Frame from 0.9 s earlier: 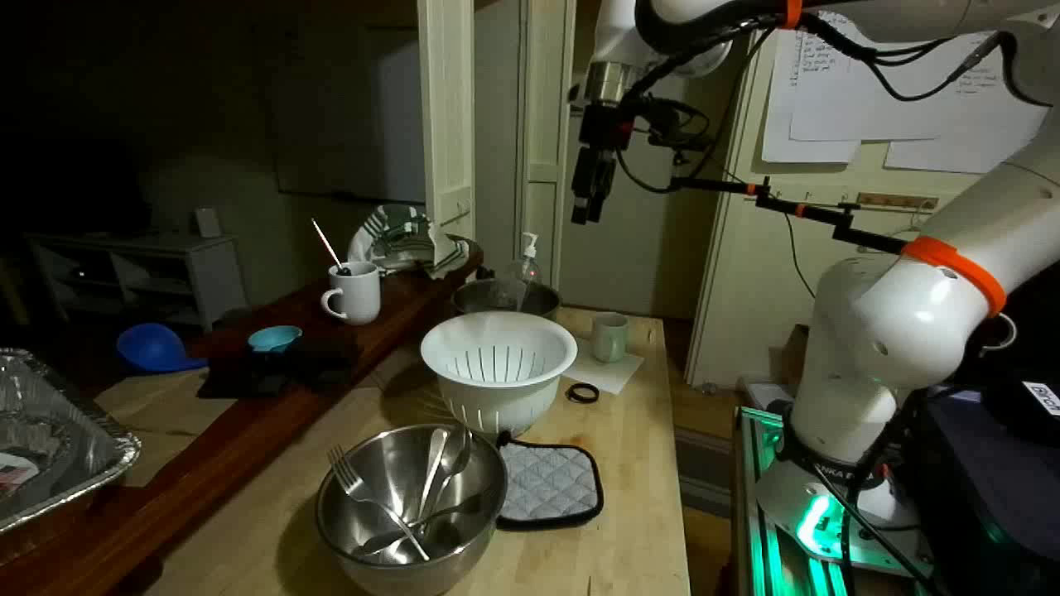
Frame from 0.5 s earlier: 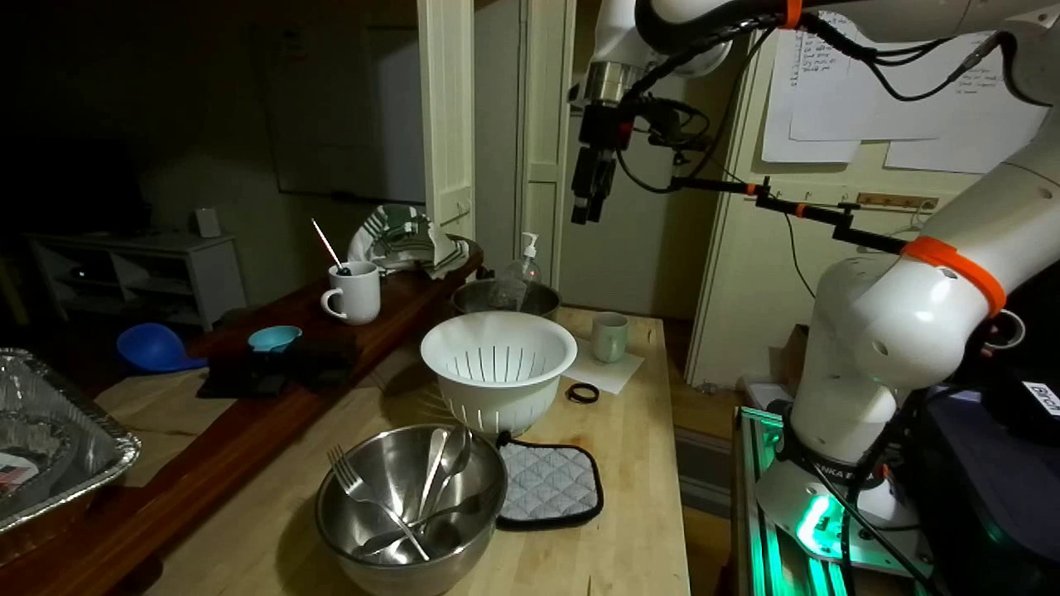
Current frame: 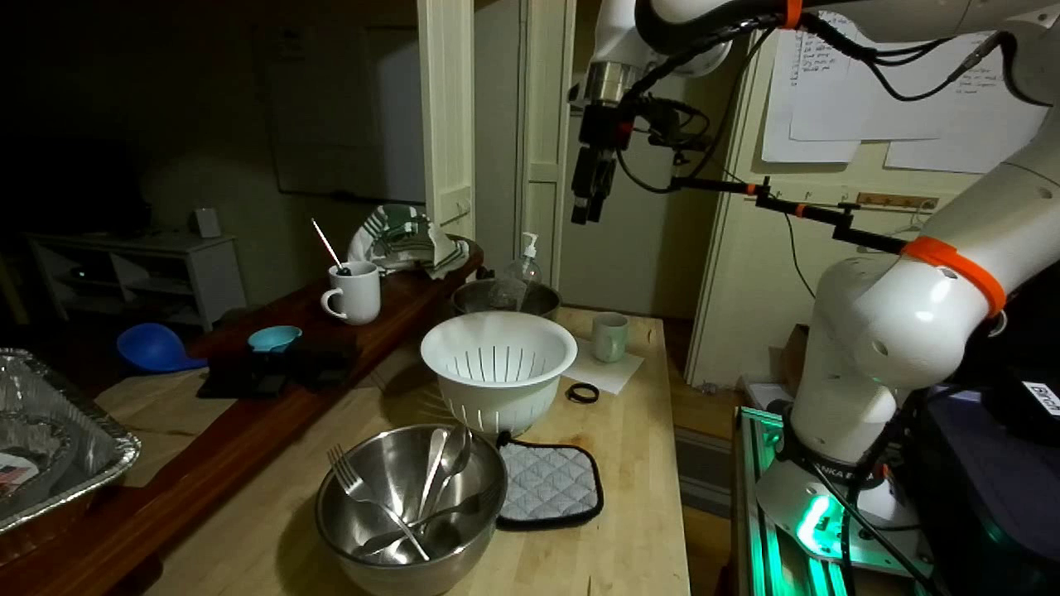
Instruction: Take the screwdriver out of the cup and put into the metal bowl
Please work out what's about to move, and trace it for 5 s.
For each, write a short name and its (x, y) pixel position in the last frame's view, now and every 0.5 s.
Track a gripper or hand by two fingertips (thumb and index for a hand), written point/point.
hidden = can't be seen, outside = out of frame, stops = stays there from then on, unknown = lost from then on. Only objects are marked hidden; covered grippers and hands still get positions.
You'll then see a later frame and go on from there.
gripper: (592, 222)/(579, 225) (589, 221)/(577, 224) (534, 183)/(517, 194) (485, 164)/(462, 166) (449, 164)/(423, 158) (448, 170)/(422, 166) (419, 222)/(393, 228) (404, 240)/(376, 250) (387, 243)/(361, 253) (365, 256)/(343, 267) (354, 264)/(336, 273)

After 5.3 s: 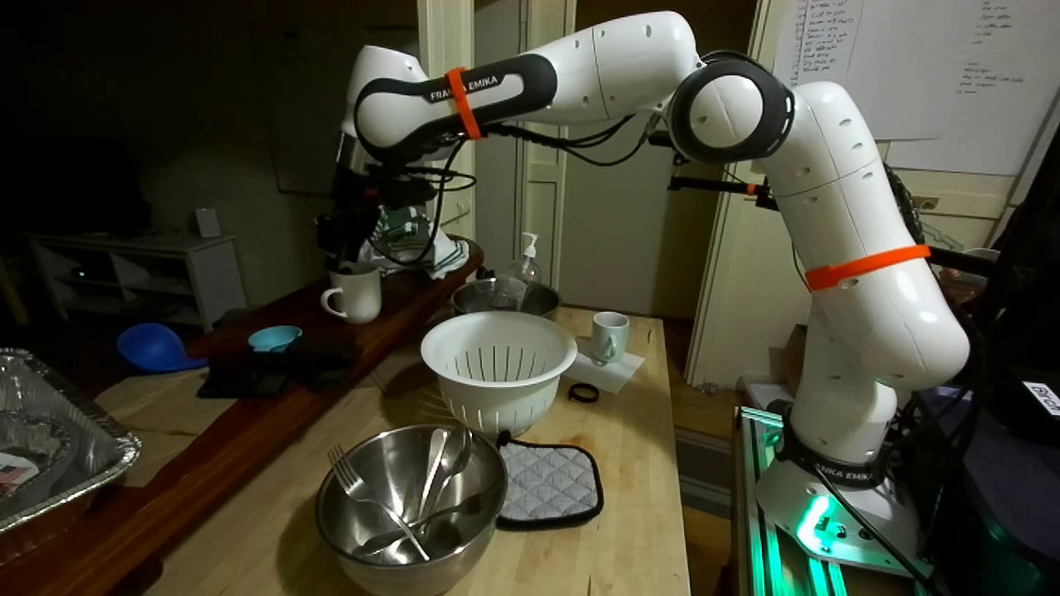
screwdriver with black and yellow handle: (340, 267) (340, 267) (340, 267) (340, 267) (336, 267) (330, 265) (329, 239) (327, 197) (321, 210) (320, 273) (345, 331)
human hand: outside outside outside outside outside (989, 245)/(961, 248) (992, 218)/(965, 221) (1014, 186)/(996, 192) outside outside outside
gripper: (352, 260)/(333, 268) (352, 258)/(337, 264) (354, 262)/(340, 268) (355, 270)/(343, 276) (350, 278)/(341, 282) (344, 278)/(335, 282) (342, 257)/(333, 261) (341, 210)/(332, 215) (334, 210)/(326, 216) (326, 304)/(319, 316) (360, 396)/(353, 412)

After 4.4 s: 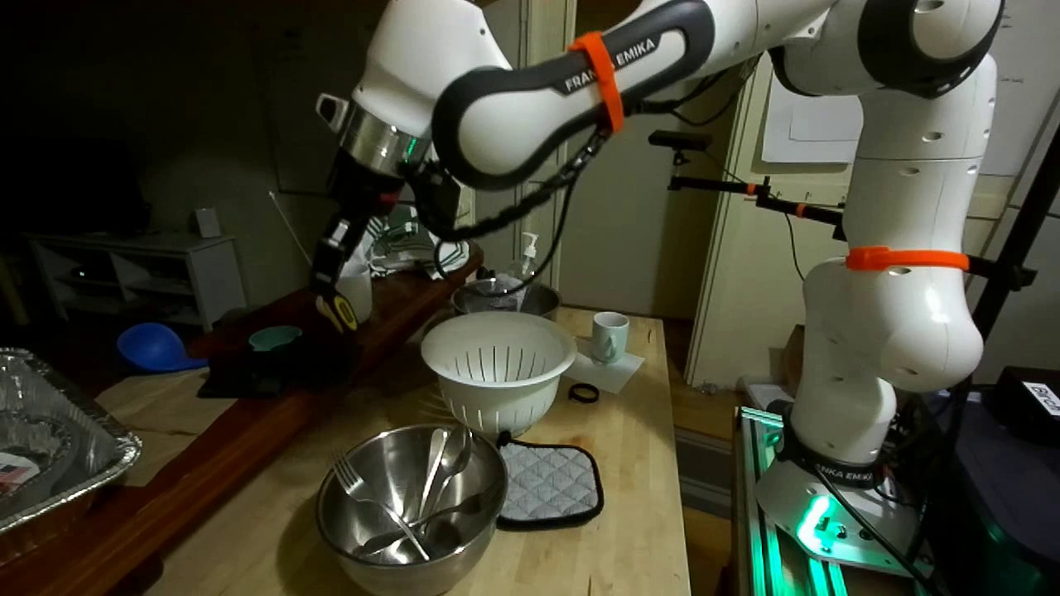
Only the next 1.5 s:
screwdriver with black and yellow handle: (315, 262) (340, 319) (366, 377) (389, 430)
gripper: (327, 282)/(320, 292) (353, 389)/(346, 405) (384, 395)/(379, 409) (400, 440)/(401, 454)

